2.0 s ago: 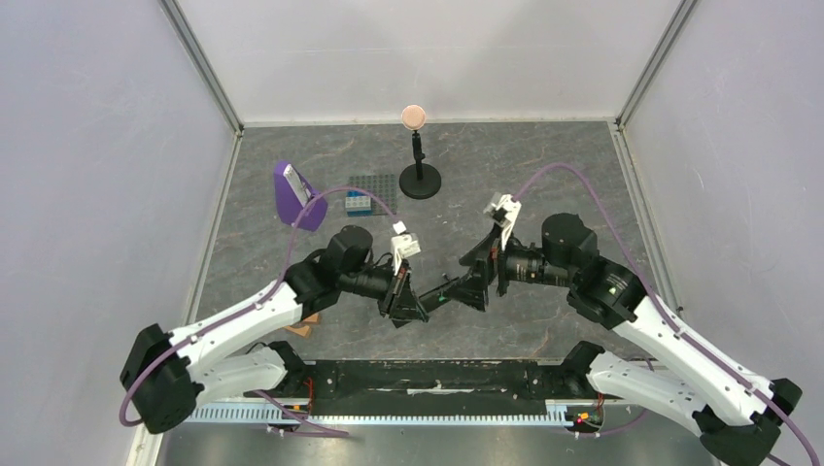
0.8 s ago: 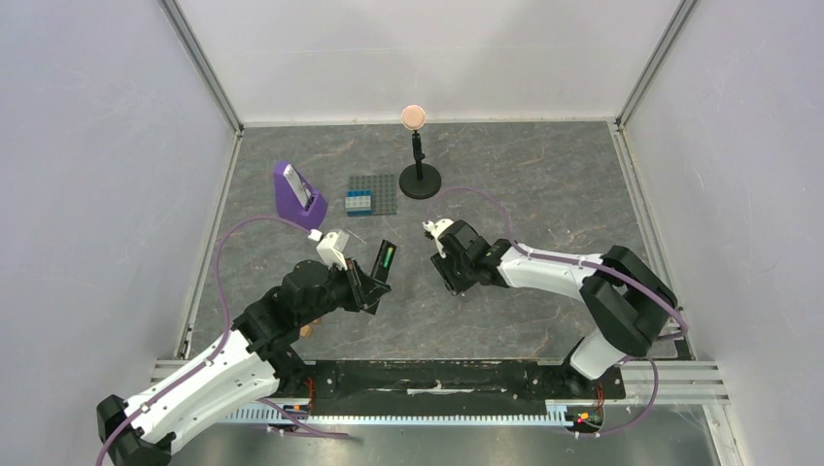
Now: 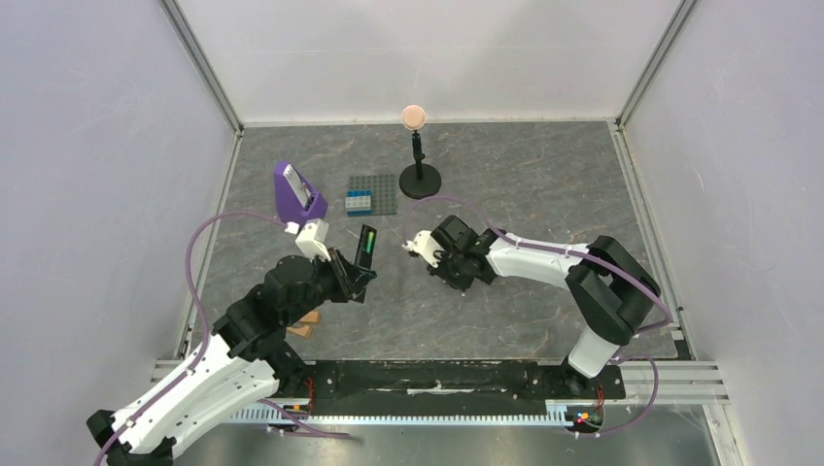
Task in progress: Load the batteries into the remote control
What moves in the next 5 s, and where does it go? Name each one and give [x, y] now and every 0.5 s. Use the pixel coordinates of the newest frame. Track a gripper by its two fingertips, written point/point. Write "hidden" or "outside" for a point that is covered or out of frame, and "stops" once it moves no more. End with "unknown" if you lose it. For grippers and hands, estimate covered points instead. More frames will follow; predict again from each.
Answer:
black remote control: [363, 264] [355, 254] [350, 249] [351, 246] [356, 243] [358, 243] [358, 242] [357, 242] [369, 248] [403, 259] [411, 252]
green battery: [369, 242] [362, 231] [356, 226] [357, 223] [362, 220] [364, 220] [364, 219] [363, 219] [378, 226] [416, 239] [423, 232]
green battery: hidden hidden hidden hidden hidden hidden hidden hidden hidden [491, 246] [447, 231]
robot's left gripper: [371, 272]/[373, 272] [365, 261]/[367, 261] [358, 257]/[361, 257] [359, 254]/[362, 253] [363, 251]/[366, 251] [365, 251]/[368, 251] [364, 250]/[367, 250] [364, 249]/[366, 249] [374, 254]/[377, 255] [410, 270]/[412, 271] [425, 260]/[425, 259]
robot's right gripper: [455, 284]/[456, 282] [472, 289]/[473, 281] [457, 271]/[472, 255] [443, 260]/[459, 270] [448, 258]/[453, 271] [463, 272]/[466, 283] [467, 276]/[469, 285] [468, 280]/[468, 282] [479, 268]/[479, 268] [498, 242]/[498, 242] [455, 210]/[455, 210]

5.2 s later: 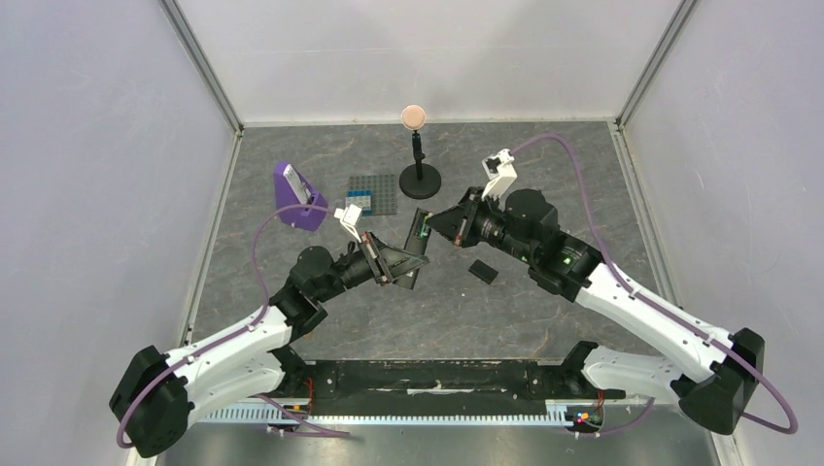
black remote control: [415, 248] [413, 248] [413, 248] [412, 250] [413, 252] [413, 252] [412, 252] [410, 251] [414, 261] [421, 287] [422, 307]
green battery: [425, 228] [422, 229] [422, 229] [423, 230] [424, 233] [424, 233] [422, 233] [420, 232] [425, 242] [437, 271] [443, 296]
green battery: [425, 224] [418, 228] [417, 228] [418, 229] [418, 232] [418, 232] [417, 231] [415, 231] [421, 241] [434, 268] [440, 292]
robot's left gripper: [426, 258]/[427, 257] [425, 258]/[426, 258] [425, 257]/[425, 257] [425, 258]/[425, 258] [426, 260]/[426, 260] [425, 260]/[426, 260] [424, 257]/[425, 257] [424, 257]/[424, 257] [424, 265]/[425, 265] [431, 303]/[431, 303] [427, 321]/[426, 321]
robot's right gripper: [430, 219]/[430, 219] [419, 214]/[419, 214] [421, 215]/[421, 215] [418, 221]/[418, 221] [419, 221]/[423, 221] [417, 219]/[425, 219] [419, 220]/[433, 221] [418, 220]/[434, 221] [425, 215]/[452, 217] [437, 251]/[456, 240] [443, 284]/[454, 272]

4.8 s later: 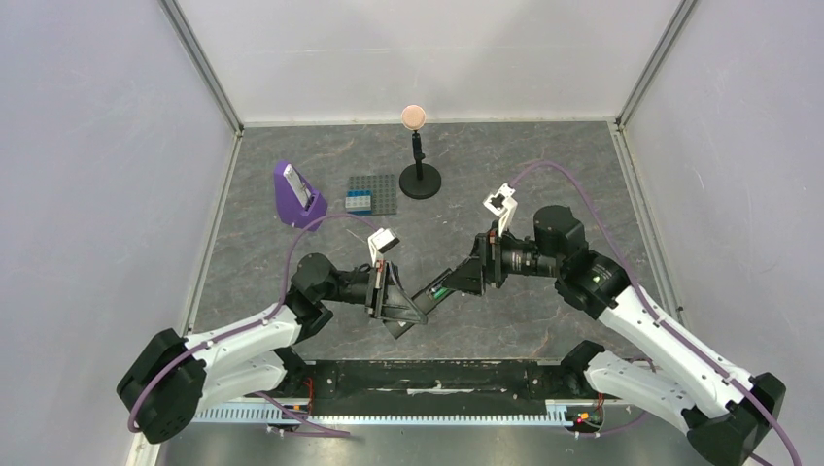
black remote control: [422, 304] [422, 310] [422, 314] [422, 317] [421, 318] [422, 318] [422, 318] [422, 317] [422, 316] [425, 298] [430, 269]
green battery: [442, 293] [445, 300] [445, 305] [445, 308] [444, 309] [444, 309] [444, 308] [444, 307] [444, 305] [443, 286] [444, 252]
green battery: [439, 290] [442, 296] [443, 300] [443, 303] [442, 304] [442, 304] [442, 304] [442, 303] [441, 302] [440, 283] [440, 250]
robot's left gripper: [428, 319]/[427, 319] [425, 327]/[424, 326] [424, 330]/[424, 330] [423, 333]/[423, 333] [422, 333]/[422, 334] [422, 334]/[422, 334] [424, 332]/[424, 332] [424, 332]/[424, 332] [425, 331]/[425, 331] [433, 314]/[433, 314] [440, 280]/[440, 280]
robot's right gripper: [443, 281]/[456, 268] [442, 279]/[451, 271] [442, 276]/[452, 270] [449, 290]/[456, 283] [451, 291]/[456, 285] [449, 294]/[454, 289] [446, 293]/[450, 288] [440, 297]/[442, 294] [438, 295]/[441, 292] [432, 278]/[444, 275] [442, 239]/[448, 251]

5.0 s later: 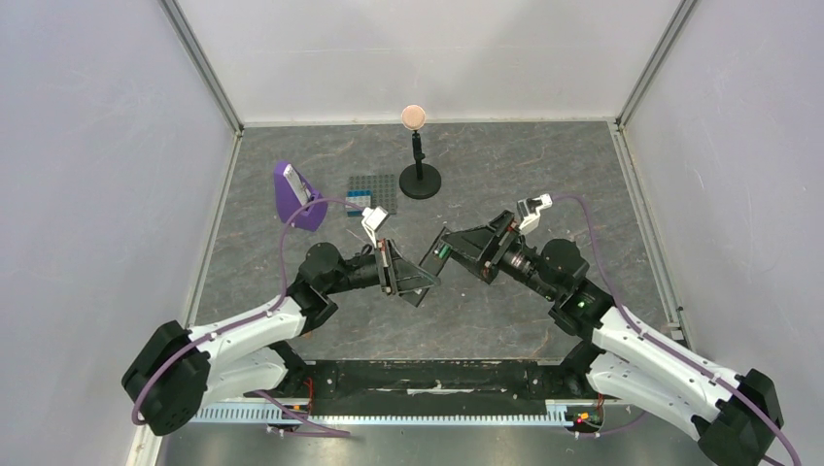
black remote control: [430, 266] [436, 255] [438, 254] [439, 255] [438, 254] [438, 253] [438, 252] [438, 254] [436, 261] [429, 284] [417, 289]
green battery: [444, 250] [450, 238] [453, 237] [453, 238] [451, 237] [450, 236] [449, 236] [450, 237] [450, 245] [445, 269] [434, 273]
green battery: [440, 247] [446, 235] [449, 234] [449, 235] [447, 235] [446, 234] [445, 233] [446, 235] [446, 243] [442, 266] [431, 271]
robot's left gripper: [440, 279]/[440, 279] [447, 266]/[447, 266] [449, 266]/[449, 266] [451, 268]/[451, 267] [450, 267]/[450, 267] [449, 262]/[449, 262] [449, 263]/[449, 263] [449, 264]/[449, 264] [448, 272]/[448, 271] [433, 298]/[434, 299] [422, 302]/[423, 303]
robot's right gripper: [442, 237]/[448, 250] [448, 218]/[446, 239] [451, 213]/[448, 230] [449, 218]/[447, 225] [448, 219]/[447, 224] [438, 225]/[441, 240] [446, 217]/[452, 229] [445, 222]/[448, 225] [445, 219]/[456, 230] [472, 230]/[500, 234] [480, 274]/[510, 257]

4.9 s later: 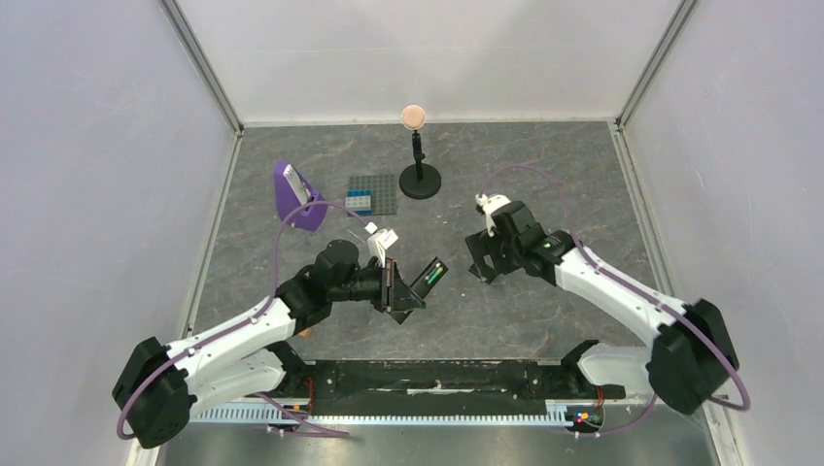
black remote control: [418, 290] [403, 281] [401, 275] [400, 281] [410, 301] [416, 318] [417, 325] stops
green battery: [436, 274] [420, 265] [417, 259] [418, 267] [429, 291] hidden hidden hidden hidden hidden hidden
green battery: [433, 272] [416, 263] [414, 257] [416, 264] [426, 287] hidden hidden hidden hidden hidden hidden
robot's left gripper: [423, 302]/[424, 303] [409, 292]/[411, 292] [406, 287]/[407, 286] [406, 293]/[408, 293] [413, 315]/[414, 314] [422, 331]/[423, 331] [421, 337]/[422, 337] stops
robot's right gripper: [479, 268]/[510, 254] [478, 282]/[498, 260] [482, 286]/[496, 268] [492, 286]/[499, 275] [474, 284]/[478, 269] [466, 305]/[466, 289] [462, 319]/[458, 304] stops

